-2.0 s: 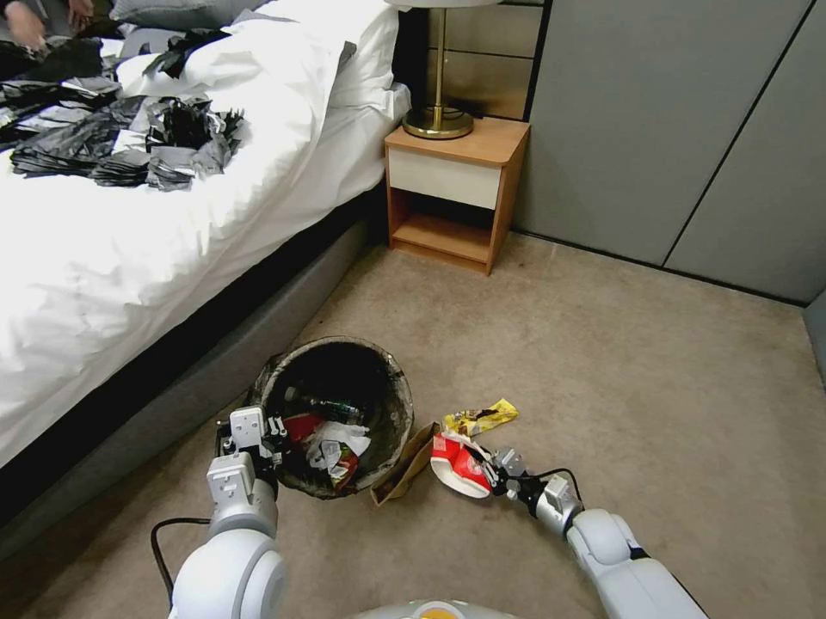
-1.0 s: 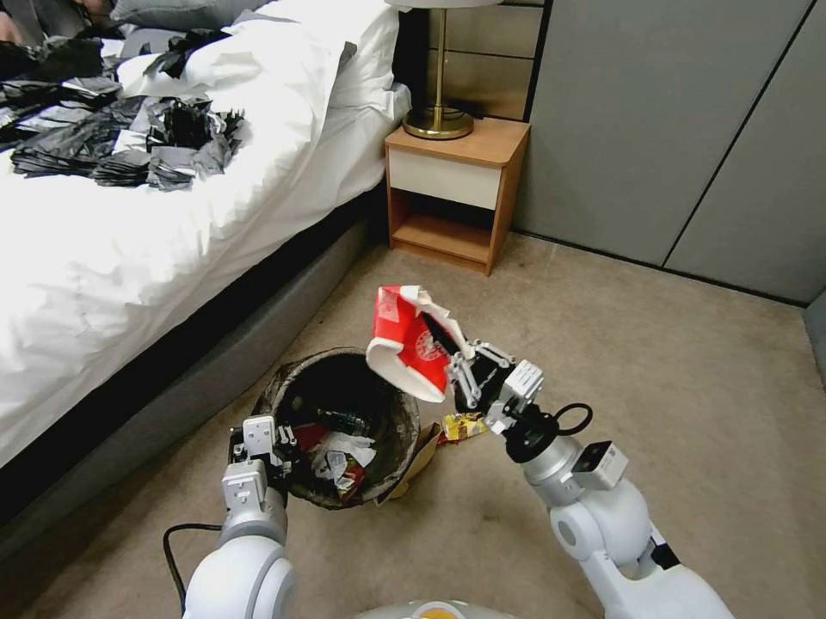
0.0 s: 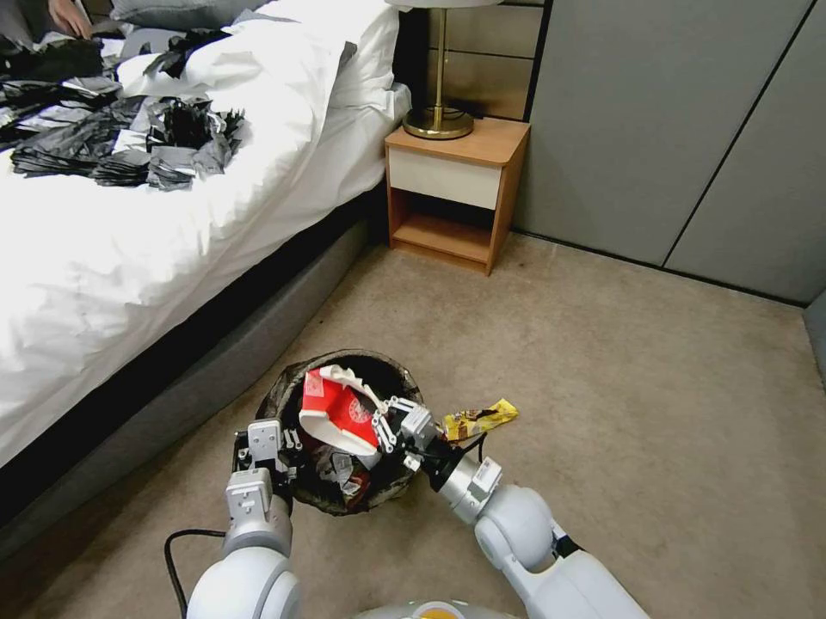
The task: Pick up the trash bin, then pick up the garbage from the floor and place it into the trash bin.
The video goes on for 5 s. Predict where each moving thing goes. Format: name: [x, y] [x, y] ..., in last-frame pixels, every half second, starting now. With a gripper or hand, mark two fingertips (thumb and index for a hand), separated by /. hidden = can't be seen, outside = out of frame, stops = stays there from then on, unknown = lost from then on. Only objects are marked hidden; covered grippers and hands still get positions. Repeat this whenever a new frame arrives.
black lined trash bin: [346, 432] [345, 430] [345, 428] [345, 428] [336, 422] stops
crushed red and white paper cup: [341, 411] [344, 419] [355, 426] [358, 429] [347, 424] [342, 419] [342, 417] [343, 414] [343, 417] stops
human hand on the left: outside outside outside outside outside outside outside [70, 4]/[66, 14] [78, 20]/[74, 32] [101, 23]/[101, 35] [121, 22]/[126, 35]
robot's left gripper: [281, 411]/[282, 411] [280, 407]/[282, 407] [280, 408]/[282, 408] [281, 408]/[282, 408] [269, 405]/[271, 405] [261, 398]/[262, 398] [262, 398]/[263, 398] [262, 396]/[263, 396] [262, 398]/[264, 397] [267, 400]/[269, 400] [268, 402]/[269, 402]
robot's right gripper: [354, 386]/[354, 386] [363, 395]/[340, 420] [375, 387]/[330, 438] [385, 371]/[337, 422] [504, 294]/[428, 330] [541, 353]/[469, 374] [553, 339]/[484, 357] [544, 301]/[485, 305] [524, 303]/[476, 303] [459, 356]/[416, 359] [463, 382]/[422, 388]

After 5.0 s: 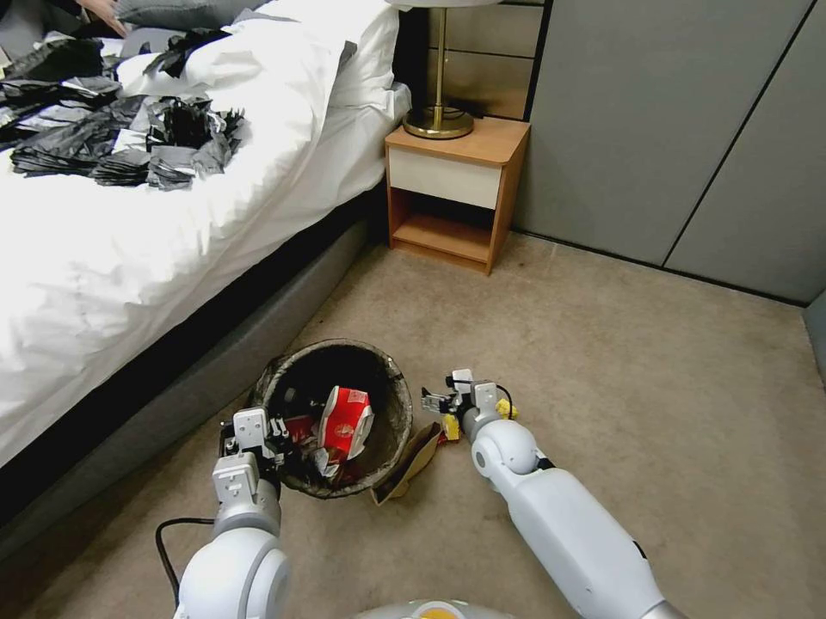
black lined trash bin: [336, 418] [336, 419] [338, 419] [338, 420] [339, 421] [339, 421] [339, 420] [342, 423] [345, 426] stops
crushed red and white paper cup: [346, 422] [347, 423] [348, 423] [348, 424] [349, 425] [350, 425] [350, 423] [352, 426] [356, 430] stops
yellow snack wrapper: [480, 419] [480, 419] [480, 419] [478, 418] [483, 415] [487, 411] [490, 407] [477, 344] [436, 310] [356, 378] [329, 409]
robot's left gripper: [268, 402]/[269, 402] [268, 402]/[270, 402] [269, 403]/[271, 403] [269, 404]/[270, 403] [270, 405]/[271, 405] [272, 404]/[273, 404] [272, 404]/[273, 404] [272, 404]/[273, 404] [282, 409]/[283, 409] stops
robot's right gripper: [463, 382]/[422, 388] [490, 403]/[450, 409] [503, 413]/[464, 419] [501, 412]/[462, 419] [497, 414]/[474, 419] [489, 418]/[487, 418] [489, 418]/[489, 418] [489, 385]/[489, 385] [413, 321]/[412, 321] [324, 407]/[324, 407] [337, 414]/[334, 418]

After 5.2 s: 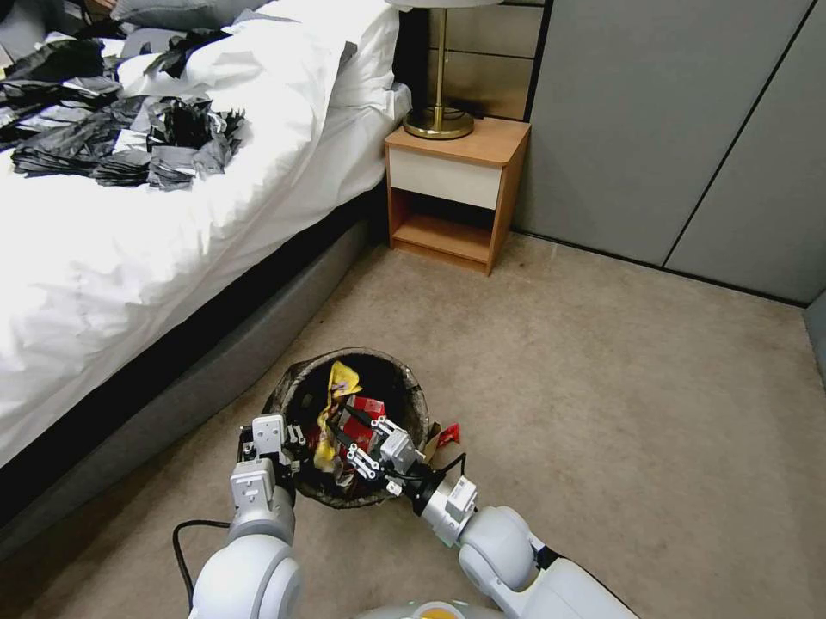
black lined trash bin: [350, 427] [348, 428] [343, 424] [337, 421] [332, 416] [331, 415] [333, 417] stops
crushed red and white paper cup: [360, 431] [360, 429] [354, 427] [347, 425] [344, 420] [344, 419] [346, 420] stops
yellow snack wrapper: [333, 411] [318, 436] [311, 433] [304, 430] [298, 425] [298, 424] [300, 426] stops
human hand on the left: outside outside outside outside outside [112, 10]/[108, 19] [114, 16]/[113, 26] [117, 26]/[120, 41] [121, 23]/[125, 36] [98, 25]/[99, 40] [53, 28]/[49, 48]
robot's left gripper: [286, 408]/[287, 408] [285, 408]/[286, 408] [281, 408]/[282, 408] [270, 405]/[271, 405] [263, 401]/[265, 400] [265, 400]/[266, 400] stops
robot's right gripper: [345, 409]/[331, 425] [361, 401]/[323, 443] [381, 378]/[332, 426] [469, 345]/[404, 374] [497, 372]/[436, 394] [485, 376]/[444, 410] [465, 407]/[446, 452] [452, 419]/[439, 464] [461, 409]/[447, 452] [460, 399]/[444, 439] [453, 403]/[438, 443]

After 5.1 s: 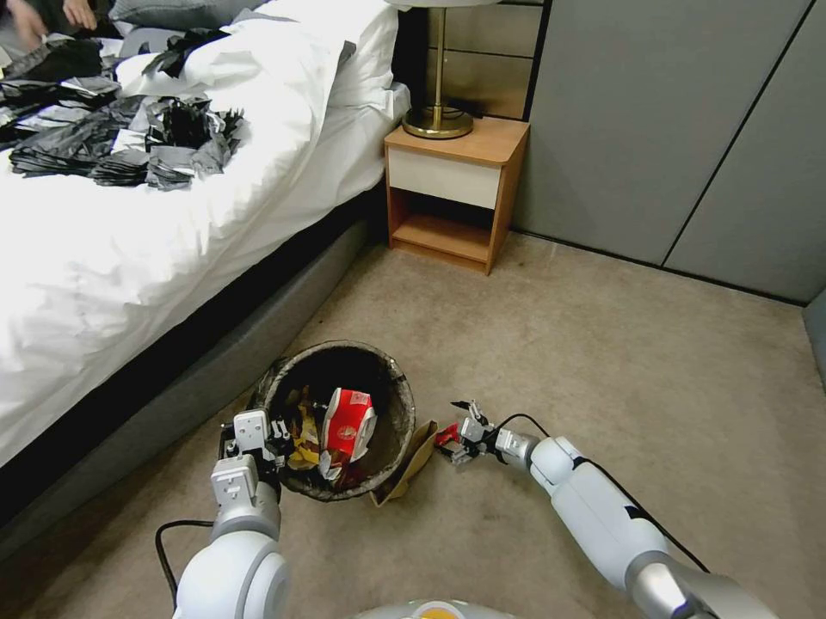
small red wrapper: [448, 436] [448, 435] [448, 432] [450, 429] [451, 426] [435, 372] [385, 353] [344, 395] [346, 437] [353, 451] [357, 456]
human hand on the left: [44, 28]/[39, 49] outside [20, 43]/[22, 57] [19, 44]/[17, 56] [21, 28]/[15, 39] outside outside outside outside outside [72, 17]/[73, 29]
human hand on the right: [71, 22]/[89, 28] [51, 27]/[67, 34] [46, 18]/[59, 28] [49, 23]/[61, 30] [50, 31]/[62, 36] outside [54, 21]/[67, 34] outside outside outside outside
robot's right gripper: [452, 405]/[437, 445] [456, 412]/[439, 450] [459, 415]/[446, 440] [448, 425]/[445, 430] [452, 430]/[452, 430] [428, 371]/[428, 371] [383, 328]/[383, 328] [334, 403]/[334, 403] [344, 403]/[335, 415] [357, 391]/[325, 433] [388, 322]/[330, 374]

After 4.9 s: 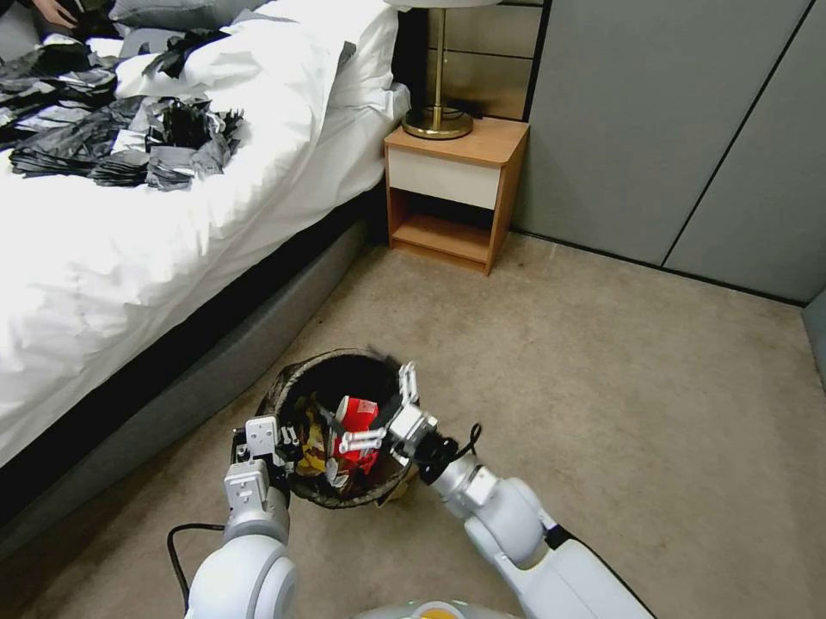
black lined trash bin: [341, 428] [328, 423] [323, 414] [320, 409] [319, 404] [319, 404] [321, 408] [323, 412] [324, 414] stops
crushed red and white paper cup: [355, 432] [338, 427] [334, 418] [333, 413] [332, 408] [332, 408] [333, 412] [335, 417] [336, 420] stops
yellow snack wrapper: [308, 437] [293, 433] [288, 424] [286, 419] [284, 414] [285, 414] [287, 419] [289, 423] [291, 427] stops
small red wrapper: [359, 457] [348, 455] [345, 446] [344, 441] [342, 436] [342, 436] [343, 440] [344, 444] [345, 447] stops
human hand on the left: [71, 15]/[72, 27] [77, 23]/[74, 35] [123, 31]/[119, 46] [123, 30]/[120, 43] [123, 26]/[124, 38] [119, 23]/[125, 36] outside outside outside [123, 23]/[121, 36] [111, 21]/[114, 35]
robot's left gripper: [279, 410]/[280, 410] [261, 405]/[263, 405] [255, 398]/[256, 398] [250, 393]/[252, 393] [248, 388]/[249, 388] [251, 392]/[252, 392] [253, 394]/[255, 394] [257, 397]/[258, 397] stops
robot's right gripper: [368, 350]/[318, 405] [498, 313]/[429, 341] [513, 375]/[447, 399] [522, 348]/[463, 357] [464, 427]/[417, 430] [418, 442]/[372, 447] [416, 454]/[370, 458] [432, 451]/[388, 453] [444, 449]/[401, 451] [440, 454]/[411, 455] [427, 447]/[420, 447]

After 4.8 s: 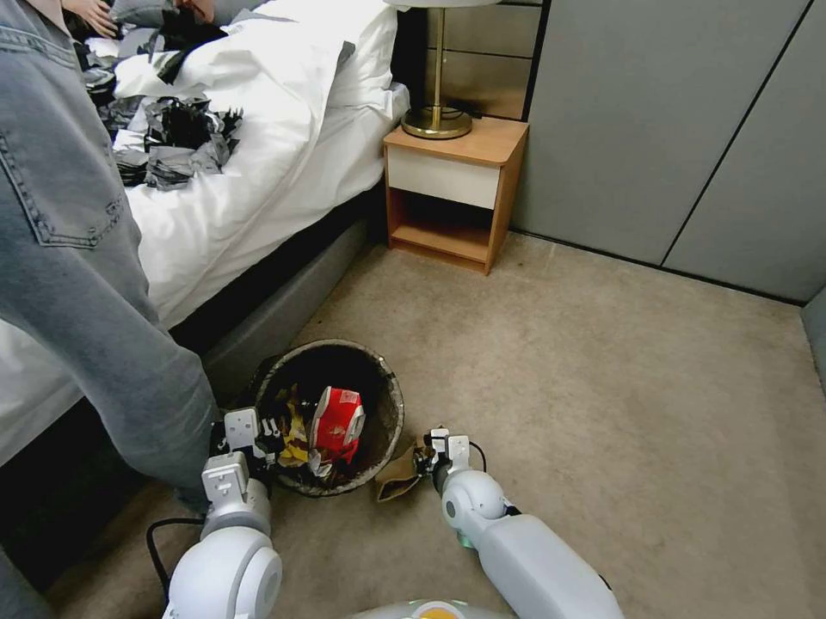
crushed red and white paper cup: [337, 423] [338, 423] [339, 425] [339, 426] [339, 428] [342, 427] [343, 427] hidden [351, 431] stops
yellow snack wrapper: [294, 429] [296, 431] [296, 433] [296, 435] [297, 437] [300, 436] [303, 435] stops
small red wrapper: [347, 450] [348, 451] [349, 453] [349, 455] [350, 457] [353, 454] [355, 453] hidden [363, 455] stops
brown paper bag: [409, 466] [417, 455] [413, 400] [409, 345] [405, 290] [369, 358] [345, 404] [343, 413] [347, 417] stops
hand of person in jeans on the right: [188, 9]/[205, 21] [187, 14]/[208, 28] [186, 43]/[206, 53] [185, 71]/[203, 78] [185, 99]/[201, 103] [181, 100]/[199, 103] [173, 93]/[192, 98] [159, 74]/[178, 85] [151, 83]/[172, 93] [169, 98]/[188, 104] [181, 102]/[199, 106]
robot's right gripper: [431, 450]/[416, 452] [428, 441]/[428, 441] [433, 427]/[433, 427] [465, 323]/[464, 323] [431, 245]/[431, 246] [357, 357]/[357, 357] [350, 364]/[350, 365] [354, 375]/[339, 387] [370, 368]/[327, 402] [372, 351]/[320, 394] [445, 277]/[369, 312]

